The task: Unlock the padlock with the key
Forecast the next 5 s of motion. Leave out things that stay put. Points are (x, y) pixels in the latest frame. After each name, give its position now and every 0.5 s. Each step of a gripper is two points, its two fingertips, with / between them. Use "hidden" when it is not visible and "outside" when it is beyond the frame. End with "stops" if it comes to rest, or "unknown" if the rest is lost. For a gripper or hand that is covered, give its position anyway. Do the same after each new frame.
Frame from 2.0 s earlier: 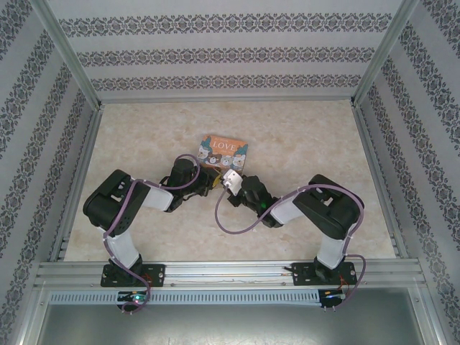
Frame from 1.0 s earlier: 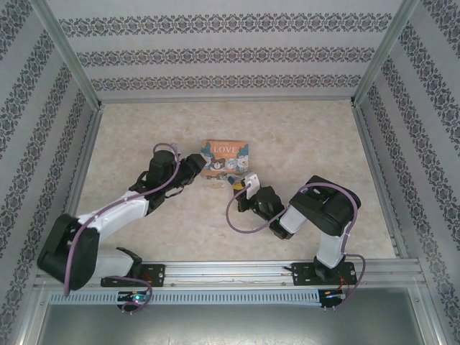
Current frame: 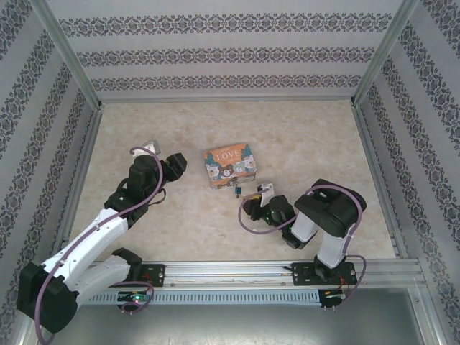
small silver key: (238, 196) (238, 196) (237, 196) (237, 196) (236, 194) (234, 192) (234, 192) (234, 192) (234, 192) (234, 193) (229, 192)
robot's left gripper: (170, 161)/(182, 156) (164, 158)/(181, 152) (178, 147)/(196, 142) (198, 164)/(210, 158) (204, 174)/(213, 170) (201, 178)/(211, 173) (202, 160)/(211, 156) (218, 159)/(225, 155) (220, 164)/(227, 161) stops
robot's right gripper: (244, 198)/(248, 197) (247, 185)/(261, 181) (246, 165)/(264, 163) (242, 175)/(256, 180) (235, 167)/(250, 172) (237, 163)/(252, 167) (240, 173)/(252, 176) (236, 176)/(245, 178) (231, 177)/(238, 179) (229, 179)/(235, 180) (229, 180)/(234, 181)

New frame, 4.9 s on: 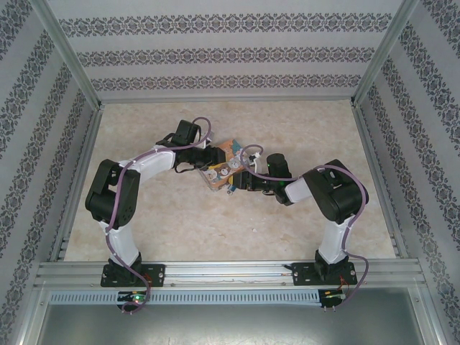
small blue padlock: (232, 187) (232, 188) (231, 188) (232, 186) (237, 182) (242, 177) (249, 183) (259, 205) (262, 214) stops
small silver key: (229, 192) (228, 193) (227, 193) (229, 191) (234, 187) (238, 182) (245, 188) (254, 210) (259, 220) stops
robot's left gripper: (220, 165)/(226, 162) (220, 164)/(226, 162) (219, 165)/(225, 162) (219, 165)/(225, 163) (218, 166)/(224, 164) (218, 166)/(224, 163) (207, 157)/(214, 153) (192, 156)/(200, 152) (191, 158)/(200, 154) (182, 153)/(192, 148) (166, 148)/(179, 142)
robot's right gripper: (229, 180)/(234, 181) (231, 182)/(234, 182) (232, 183)/(233, 183) (235, 182)/(235, 182) (238, 176)/(238, 176) (247, 172)/(247, 172) (253, 171)/(253, 171) (264, 198)/(264, 198) (266, 210)/(267, 210) (266, 203)/(272, 205) (268, 188)/(280, 190)

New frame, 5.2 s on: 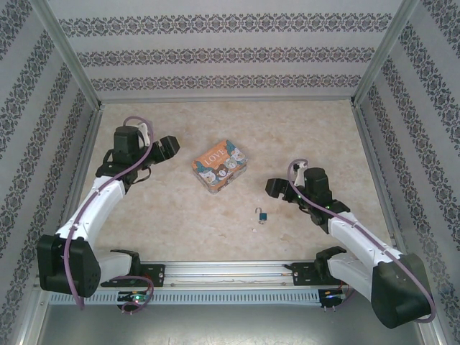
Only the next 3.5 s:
robot's left gripper: (161, 149)/(177, 143) (154, 153)/(173, 146) (126, 160)/(151, 152) (116, 171)/(143, 165) (118, 174)/(145, 169) (120, 173)/(146, 169) (128, 171)/(153, 167) (133, 167)/(157, 165)
robot's right gripper: (268, 183)/(287, 187) (274, 176)/(295, 181) (295, 160)/(320, 163) (294, 159)/(320, 159) (296, 162)/(322, 161) (302, 153)/(326, 155) stops

